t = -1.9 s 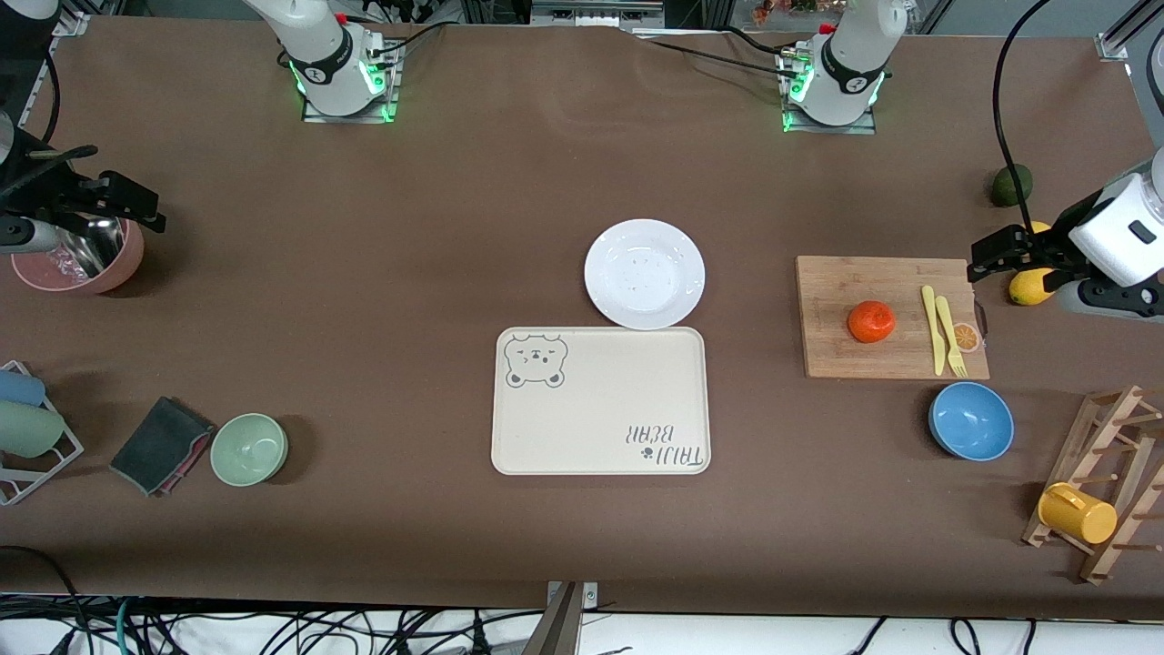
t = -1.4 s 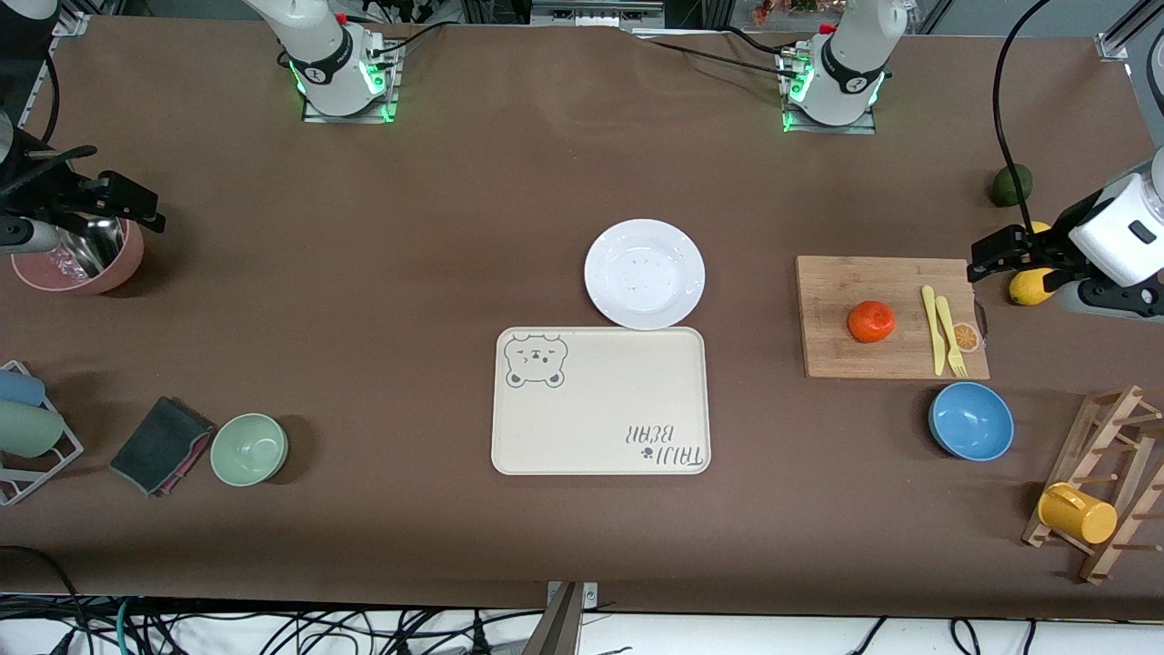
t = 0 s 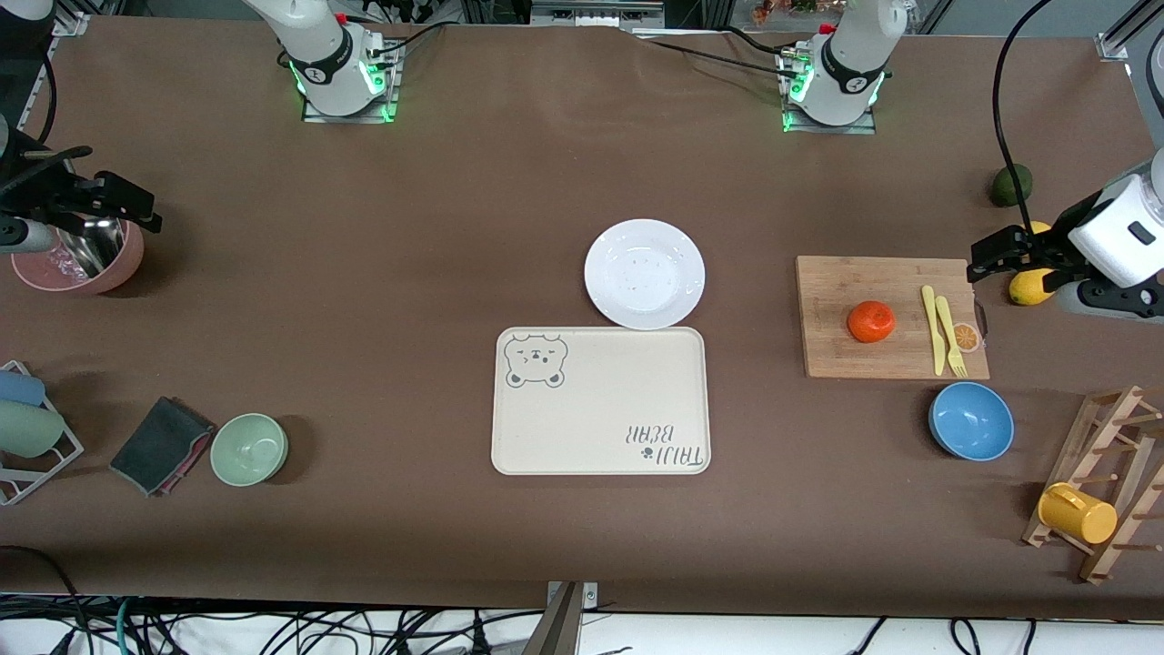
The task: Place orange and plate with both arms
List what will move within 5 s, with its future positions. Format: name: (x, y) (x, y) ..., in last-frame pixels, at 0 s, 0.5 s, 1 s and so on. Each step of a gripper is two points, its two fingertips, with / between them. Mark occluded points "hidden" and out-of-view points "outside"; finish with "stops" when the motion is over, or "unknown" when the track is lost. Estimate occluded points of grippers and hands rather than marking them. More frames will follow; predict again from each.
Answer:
orange: (871, 322) (871, 322) (871, 322) (871, 322) (871, 322) (871, 322) (871, 322) (871, 323) (849, 327) (781, 321) hidden
robot's left gripper: (971, 275)/(1041, 284) (955, 299)/(1017, 304) (908, 337)/(961, 342) (862, 329)/(910, 331) (854, 319)/(901, 321) (849, 318)/(895, 320) (847, 319)/(893, 321) (852, 320)/(888, 322) (843, 332)/(879, 331) (763, 321)/(800, 315) (662, 274)/(698, 263)

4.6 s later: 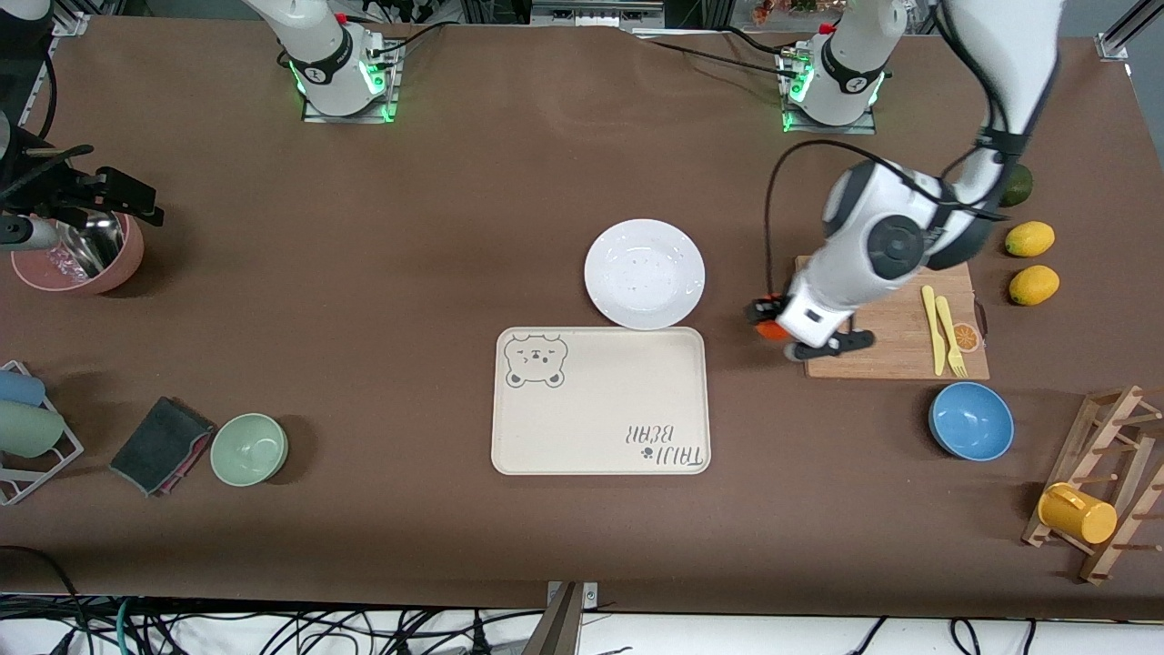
orange: (775, 320) hidden hidden hidden hidden (631, 269) stops
robot's left gripper: (751, 317)/(789, 310) (654, 268)/(690, 258) (620, 266)/(654, 256) (614, 275)/(657, 261) (646, 293)/(693, 274) (743, 336)/(794, 315) (845, 354)/(898, 338) (912, 343)/(967, 334) (974, 308)/(1038, 303) (946, 263)/(1015, 267) (970, 268)/(1039, 275)
robot's right gripper: (89, 222)/(158, 220) (89, 222)/(158, 220) (89, 222)/(159, 220) (91, 222)/(161, 220) (114, 219)/(183, 214) (160, 258)/(226, 251) (282, 281)/(340, 268) (383, 287)/(431, 276) (491, 305)/(520, 304) (556, 313)/(582, 309) (573, 310)/(595, 304)

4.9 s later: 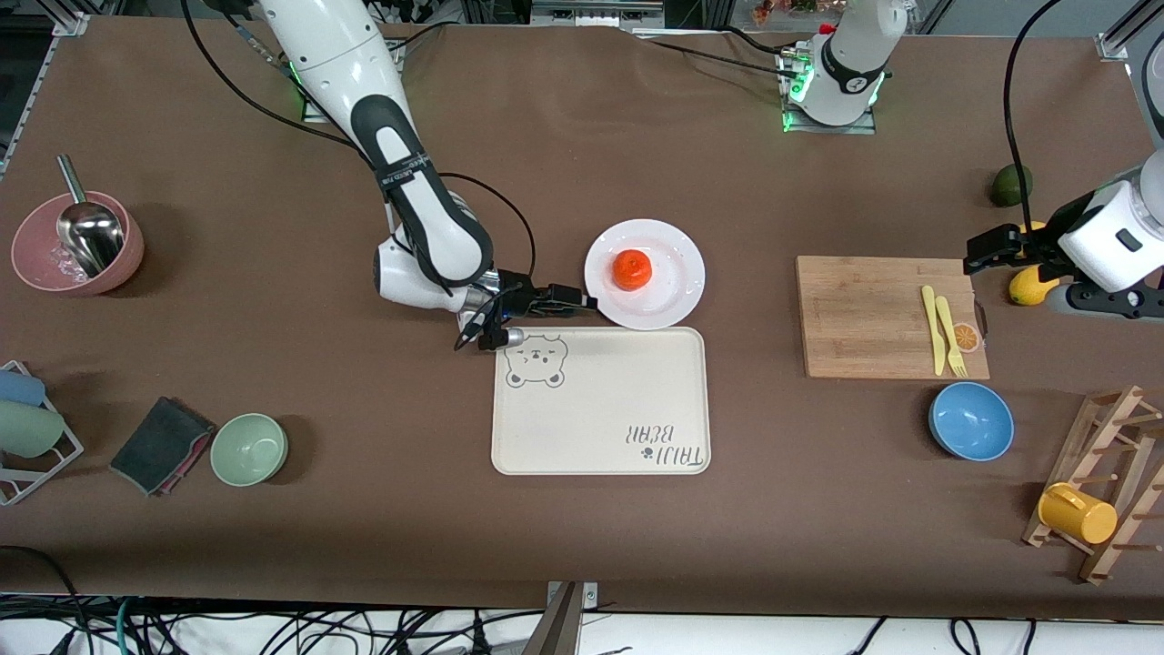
orange: (631, 269) (631, 269) (631, 269) (631, 269) (631, 276) (629, 288) (617, 336) (603, 389) stops
white plate: (644, 273) (644, 273) (644, 273) (646, 275) (644, 279) (644, 293) (629, 342) (612, 396) stops
robot's right gripper: (573, 310)/(595, 304) (588, 299)/(609, 291) (596, 294)/(607, 288) (603, 288)/(608, 286) (603, 290)/(606, 289) (600, 303)/(603, 301) (572, 362)/(574, 361) (563, 405)/(565, 405) (566, 400)/(578, 397) (532, 405)/(569, 386) (460, 405)/(507, 379)

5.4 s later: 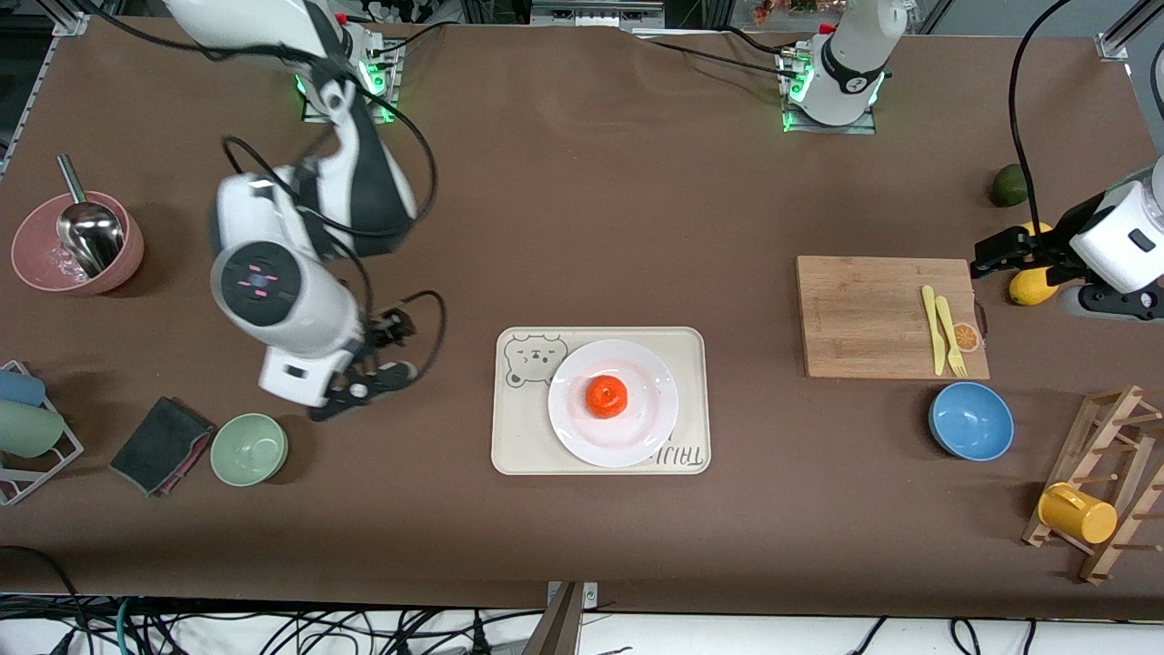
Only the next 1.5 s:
robot's right gripper: (337, 366)/(394, 341) (180, 291)/(250, 272) (140, 255)/(207, 253) (99, 204)/(169, 206)

